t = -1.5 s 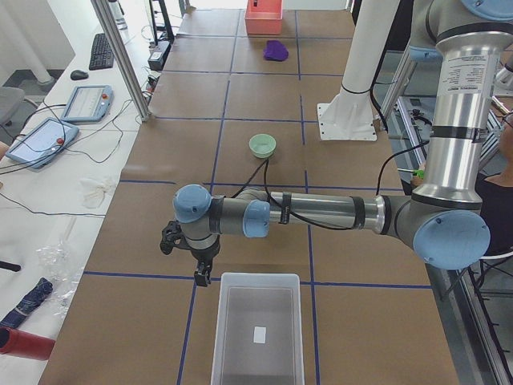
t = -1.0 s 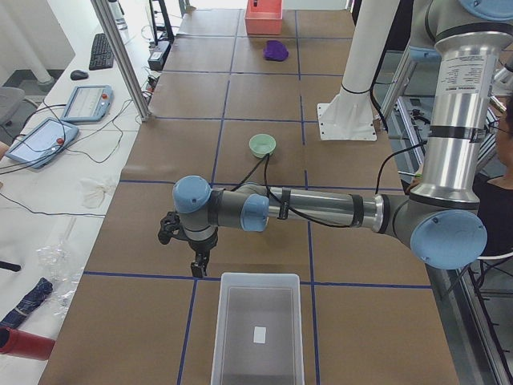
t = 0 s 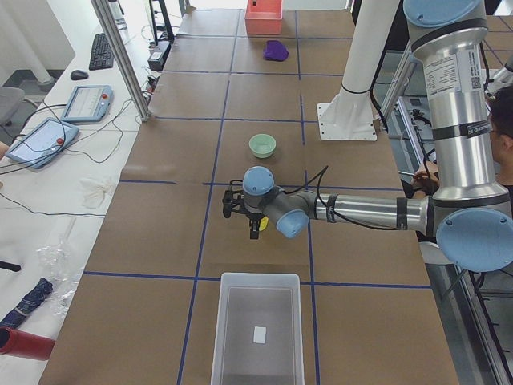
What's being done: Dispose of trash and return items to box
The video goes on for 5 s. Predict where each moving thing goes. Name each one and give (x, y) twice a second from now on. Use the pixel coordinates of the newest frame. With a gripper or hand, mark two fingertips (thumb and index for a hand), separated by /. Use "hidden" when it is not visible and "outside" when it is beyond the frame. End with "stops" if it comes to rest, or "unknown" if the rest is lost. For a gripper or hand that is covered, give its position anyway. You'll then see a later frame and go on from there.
yellow cup: (259, 221) (259, 221) (259, 221) (255, 213) (247, 196) (239, 179) (223, 174) (208, 195) (204, 236) (200, 278) (223, 309)
purple cloth: (276, 51) (276, 51) (276, 51) (276, 51) (276, 51) (276, 51) (276, 51) (276, 50) (277, 48) (277, 46) (272, 29)
robot's left gripper: (253, 235)/(255, 212) (259, 241)/(260, 219) (259, 230)/(259, 223) (260, 212)/(260, 211) (258, 192)/(258, 191) (247, 183)/(247, 183) (221, 181)/(221, 180) (192, 197)/(192, 196) (170, 234)/(171, 233) (172, 282)/(172, 281) (223, 326)/(223, 325)
robot's right gripper: (255, 8)/(256, 2) (256, 8)/(256, 3) (255, 7)/(255, 2) (255, 9)/(255, 4) (258, 22)/(258, 18) (267, 34)/(268, 29) (273, 44)/(275, 38) (278, 51)/(279, 45) (279, 52)/(279, 50) (278, 47)/(278, 46) (273, 26)/(273, 26)

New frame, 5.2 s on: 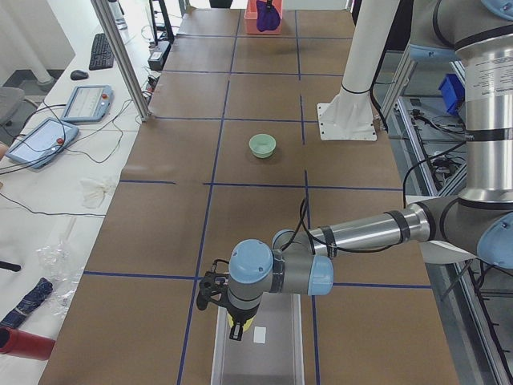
yellow cup: (240, 320) (249, 315) (258, 309) stops
purple cloth: (268, 16) (266, 10) (265, 4) (265, 1) (268, 2) (269, 3) (267, 10) (265, 15) stops
reacher stick with green handle: hidden hidden (55, 34) (54, 50) (60, 81) (75, 109) stops
hand on the left: outside outside outside outside (43, 37)/(43, 49) (53, 68)/(53, 79) (44, 73)/(42, 82) (36, 78)/(33, 84) outside outside outside
hand on the right: outside outside outside outside (72, 17)/(76, 21) (45, 18)/(48, 22) outside outside outside outside outside
robot's left gripper: (237, 327)/(238, 326) (254, 311)/(254, 310) (260, 314)/(260, 313) (242, 305)/(250, 289) (207, 264)/(223, 240) (205, 215)/(217, 192) (226, 182)/(233, 160) (251, 162)/(255, 142) (266, 156)/(265, 137) (268, 158)/(266, 142) (268, 162)/(266, 148)
robot's right gripper: (269, 14)/(269, 13) outside outside outside outside outside outside (262, 0)/outside (258, 4)/outside (254, 10)/(255, 5) (254, 13)/(254, 7)

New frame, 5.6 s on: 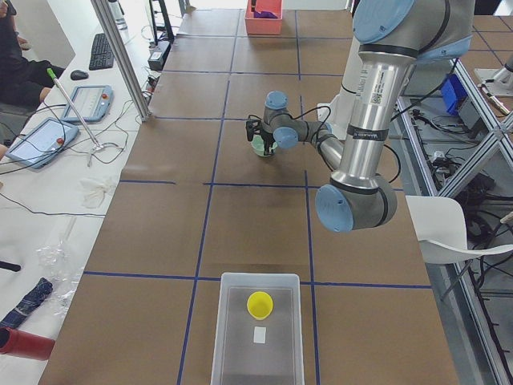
light green bowl: (264, 144) (246, 147) (228, 152) (206, 186) (200, 255) (220, 296) (243, 333) (257, 356) (256, 358) stops
hand on the left: outside outside (47, 94)/(49, 98) (54, 88)/(57, 91) (54, 85)/(58, 89) (63, 81)/(67, 84) (73, 75)/(77, 79) (80, 72)/(84, 76) stops
hand on the right: (24, 43)/(30, 47) (47, 45)/(52, 49) (67, 46)/(72, 51) outside (115, 16)/(121, 14) (102, 35)/(109, 33) (87, 56)/(94, 55) (79, 69)/(86, 69) stops
robot's left gripper: (266, 155)/(266, 154) (249, 145)/(249, 144) (226, 164)/(226, 163) (200, 198)/(200, 197) (189, 265)/(189, 264) (217, 339)/(218, 338) (248, 365)/(249, 364) (243, 369)/(249, 351) (221, 329)/(231, 298) (215, 274)/(222, 245) (217, 269)/(224, 241)
robot's right gripper: (254, 13)/(254, 8) (254, 14)/(255, 9) (255, 12)/(256, 6) (258, 2)/outside stops

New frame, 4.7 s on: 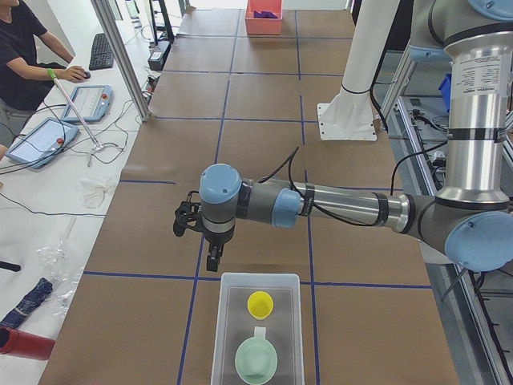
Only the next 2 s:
robot's left gripper: (215, 267)/(222, 239) (221, 272)/(227, 243) (224, 273)/(230, 244) (229, 275)/(236, 247) (229, 275)/(236, 247)

